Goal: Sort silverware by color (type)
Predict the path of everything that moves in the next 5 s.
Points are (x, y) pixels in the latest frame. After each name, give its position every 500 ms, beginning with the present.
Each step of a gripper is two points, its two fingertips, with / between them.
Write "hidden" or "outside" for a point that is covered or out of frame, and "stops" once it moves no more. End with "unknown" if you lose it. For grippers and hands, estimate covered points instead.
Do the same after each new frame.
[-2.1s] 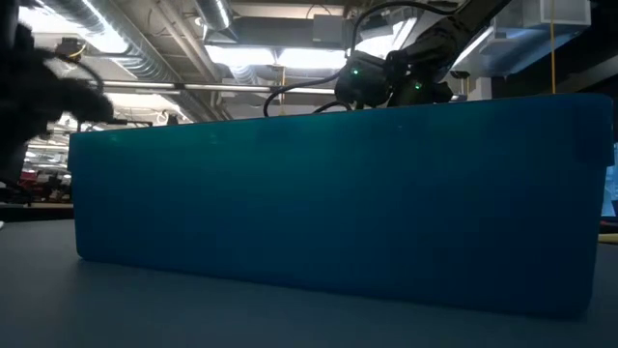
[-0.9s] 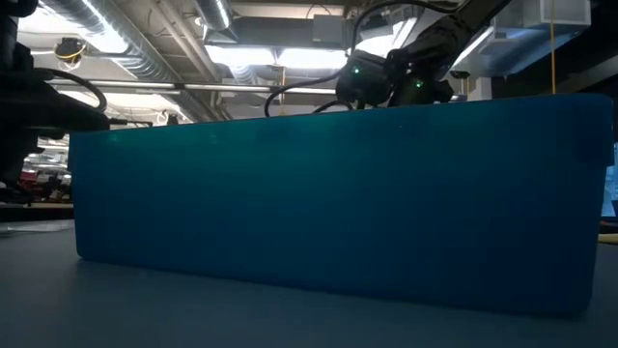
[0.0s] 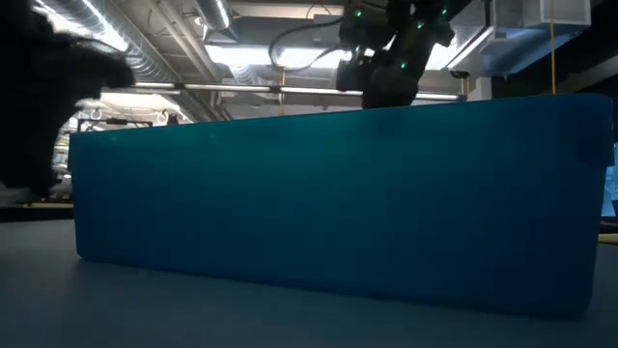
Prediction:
clear plastic utensil: (23, 196) (188, 126) (251, 107) (299, 98) (309, 108) hidden hidden hidden hidden hidden hidden
robot's left gripper: (28, 200)/(36, 198) (137, 143)/(141, 140) (237, 130)/(239, 129) (285, 108)/(286, 107) (321, 124)/(322, 123) (332, 171)/(333, 172) (321, 189)/(322, 189) (312, 193)/(313, 194) (309, 197)/(310, 197) stops
robot's right gripper: (359, 157)/(359, 160) (392, 101)/(391, 109) (422, 69)/(422, 81) (428, 62)/(429, 75) stops

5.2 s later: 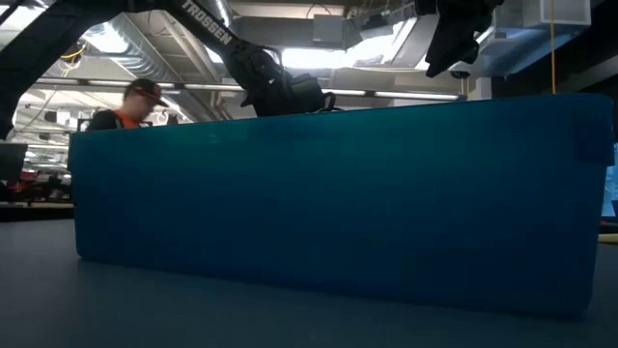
robot's left gripper: (306, 198)/(307, 199) (306, 198)/(308, 199) (308, 196)/(309, 197) (324, 160)/(325, 160) (310, 86)/(309, 84) (248, 12)/(246, 6) (217, 40)/(214, 34) (220, 55)/(217, 49) stops
robot's right gripper: (429, 63)/(430, 75) (435, 66)/(436, 78) (456, 71)/(456, 79) (468, 82)/(468, 88) (460, 158)/(461, 163) (454, 188)/(456, 191) (475, 212)/(477, 214) (473, 216)/(474, 219) (487, 224)/(488, 224) (498, 230)/(497, 230) (508, 249)/(507, 247)

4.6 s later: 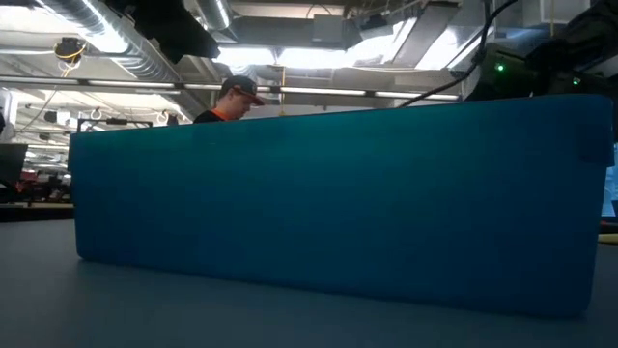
robot's right gripper: (504, 237)/(501, 236) (508, 249)/(507, 247) (507, 248)/(507, 248) (507, 247)/(507, 247) (509, 231)/(509, 231) (503, 214)/(503, 214) (505, 196)/(505, 196) (474, 149)/(474, 149) (425, 118)/(425, 118) (394, 119)/(394, 119) (386, 180)/(386, 181)

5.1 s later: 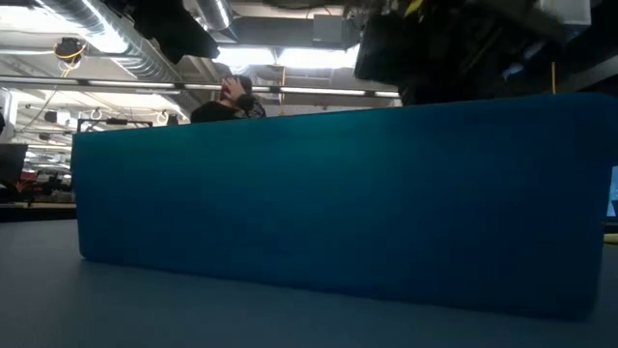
robot's left gripper: (220, 54)/(217, 48) (219, 56)/(216, 50) (208, 69)/(207, 62) (181, 90)/(185, 81) (170, 100)/(177, 89) (162, 141)/(172, 135) (142, 207)/(153, 207) (146, 210)/(158, 210) (143, 210)/(156, 210) (135, 236)/(148, 237) (133, 244)/(146, 245)
robot's right gripper: (388, 193)/(388, 193) (383, 230)/(383, 231) (385, 230)/(381, 231) (394, 229)/(387, 231) (401, 148)/(393, 155) (424, 89)/(415, 96) stops

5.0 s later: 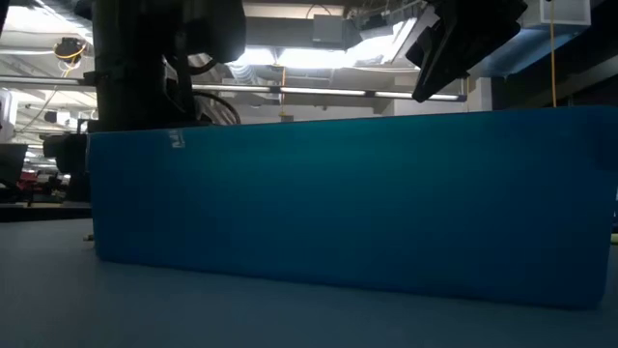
brownish utensil: (137, 235) (121, 234) (69, 217) (40, 194) (66, 153) (183, 90) (267, 72) hidden hidden hidden hidden
robot's left gripper: (133, 244)/(146, 246) (134, 246)/(137, 247) (102, 226)/(105, 226) (5, 192)/(6, 194) (62, 162)/(63, 163) (203, 92)/(204, 91) (301, 47)/(303, 44) (291, 152)/(292, 151) (285, 219)/(286, 219) (283, 233)/(283, 233) (282, 231)/(284, 235)
robot's right gripper: (426, 92)/(418, 98) (426, 92)/(418, 98) (426, 92)/(418, 99) (426, 92)/(418, 99) (426, 92)/(418, 99) (447, 110)/(439, 116) (484, 83)/(476, 92) (490, 63)/(483, 70) stops

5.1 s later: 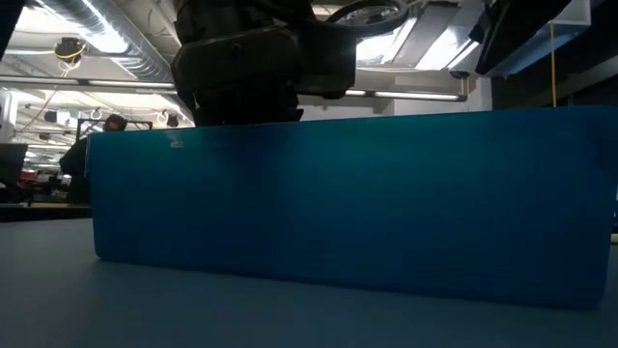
robot's left gripper: (282, 231)/(284, 235) (283, 230)/(285, 234) (289, 201)/(293, 200) (292, 159)/(296, 153) (268, 43)/(270, 29) outside (198, 41)/(198, 31) (196, 49)/(196, 39) stops
robot's right gripper: (487, 66)/(480, 73) (487, 66)/(481, 73) (487, 66)/(481, 73) (488, 66)/(481, 73) (487, 66)/(481, 73) (474, 82)/(472, 86) (476, 139)/(479, 140) (507, 196)/(510, 197) (521, 231)/(525, 231) (520, 241)/(524, 240) (520, 241)/(523, 240)

